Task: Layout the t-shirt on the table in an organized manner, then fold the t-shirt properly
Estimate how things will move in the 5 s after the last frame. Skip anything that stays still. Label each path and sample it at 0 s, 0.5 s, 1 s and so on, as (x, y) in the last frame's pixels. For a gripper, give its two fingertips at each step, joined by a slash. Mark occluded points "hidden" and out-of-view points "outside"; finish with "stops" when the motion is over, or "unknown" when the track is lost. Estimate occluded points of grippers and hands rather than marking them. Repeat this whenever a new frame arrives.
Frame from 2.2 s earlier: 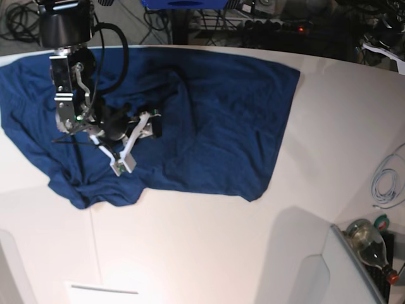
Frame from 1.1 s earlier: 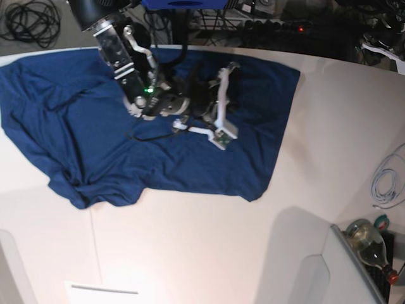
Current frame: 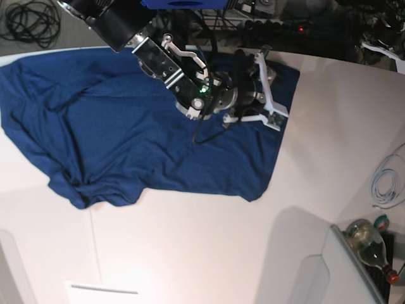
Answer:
dark blue t-shirt: (149, 123) (149, 123) (149, 123) (151, 123) (154, 122) (162, 118) stops
robot's left gripper: (369, 61)/(368, 61) (359, 65)/(359, 65) (303, 90)/(303, 90) (261, 93)/(261, 93) (274, 92)/(274, 92) (288, 86)/(287, 86) (294, 95)/(293, 95) (290, 88)/(290, 88) stops
robot's right gripper: (281, 84)/(271, 99) (195, 131)/(195, 131) (29, 173)/(10, 171) (24, 172)/(23, 172) (21, 162)/(20, 162) (16, 163)/(15, 163) (54, 175)/(35, 175) (43, 167)/(43, 167) (39, 171)/(35, 170) (51, 164)/(35, 167) (51, 161)/(48, 162)

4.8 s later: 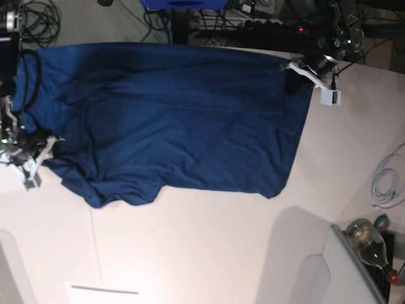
dark blue t-shirt: (161, 119) (166, 119) (168, 120) stops
robot's left gripper: (290, 87)/(290, 87) (302, 85)/(302, 85) (302, 85)/(302, 85) (302, 85)/(302, 85) (302, 85)/(302, 85) (303, 80)/(302, 80) (314, 96)/(314, 96) (352, 70)/(352, 70) (348, 68)/(348, 68) (348, 69)/(348, 69) (343, 65)/(343, 65)
robot's right gripper: (54, 160)/(40, 163) (37, 171)/(37, 171) (45, 164)/(31, 165) (26, 145)/(25, 145) (26, 133)/(25, 133) (12, 139)/(11, 139) (96, 228)/(73, 230) (110, 201)/(88, 204) (100, 205)/(100, 205) (118, 203)/(92, 210) (99, 198)/(99, 198)

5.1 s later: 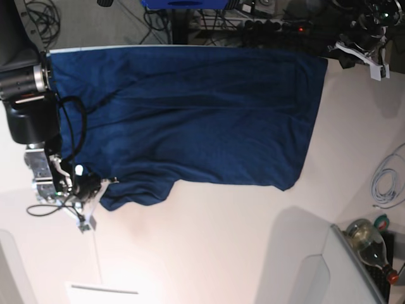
robot's right gripper: (99, 198)/(99, 198) (97, 237)/(96, 237) (88, 194)/(86, 194) (150, 204)/(126, 216) (160, 194)/(138, 204) (153, 213)/(152, 214) (115, 251)/(114, 251) (125, 203)/(123, 204) (134, 187)/(132, 187) (131, 124)/(129, 125) (140, 183)/(119, 191)

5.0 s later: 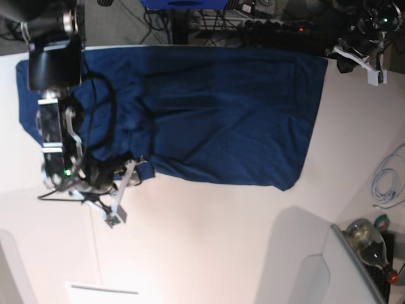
robot's left gripper: (341, 69)/(341, 69) (341, 69)/(341, 69) (342, 69)/(342, 69) (342, 71)/(342, 71) (344, 71)/(344, 71) (304, 95)/(303, 95) (304, 90)/(303, 90) (304, 87)/(304, 87) (306, 87)/(305, 87) (308, 86)/(308, 86) (319, 96)/(319, 96)
robot's right gripper: (140, 183)/(119, 191) (143, 181)/(132, 183) (137, 194)/(136, 194) (227, 140)/(226, 141) (244, 114)/(230, 133) (45, 177)/(45, 177) (39, 157)/(39, 157) (54, 149)/(54, 149) (42, 154)/(42, 154) (46, 161)/(45, 161) (44, 188)/(29, 192)

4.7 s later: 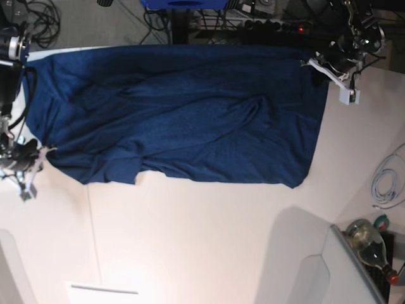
robot's left gripper: (314, 84)/(314, 84) (327, 99)/(327, 99) (345, 98)/(345, 98) (359, 146)/(346, 149) (310, 171)/(292, 176) (302, 178)/(285, 182) (296, 176)/(295, 176) (314, 179)/(313, 179) (308, 170)/(307, 170) stops
robot's right gripper: (41, 170)/(41, 170) (69, 189)/(43, 194) (74, 175)/(59, 177) (67, 175)/(66, 175) (66, 175)/(66, 175) (61, 174)/(60, 174) (57, 184)/(56, 184) (53, 180)/(52, 180) (55, 162)/(41, 165) (87, 201)/(65, 204) (99, 189)/(79, 190)

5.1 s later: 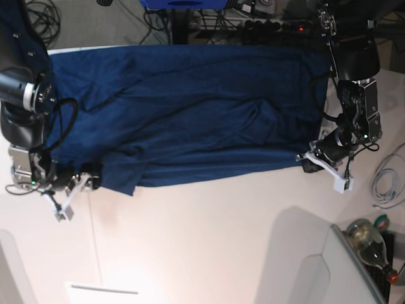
dark blue t-shirt: (177, 114) (176, 114) (175, 116) (175, 109) (176, 101) (176, 96) (175, 94) stops
robot's left gripper: (306, 168)/(305, 168) (306, 165)/(305, 165) (308, 174)/(307, 174) (308, 167)/(307, 167) (304, 143)/(303, 143) (313, 140)/(311, 140) (305, 117)/(304, 117) (310, 125)/(309, 124) (314, 126)/(313, 126) (301, 116)/(300, 116) (304, 115)/(303, 114)
robot's right gripper: (96, 188)/(75, 189) (86, 188)/(86, 188) (76, 201)/(76, 201) (72, 186)/(72, 186) (70, 146)/(70, 146) (62, 127)/(62, 127) (72, 113)/(72, 113) (67, 115)/(67, 115) (74, 101)/(74, 101) (80, 92)/(79, 92) (80, 90)/(77, 91)

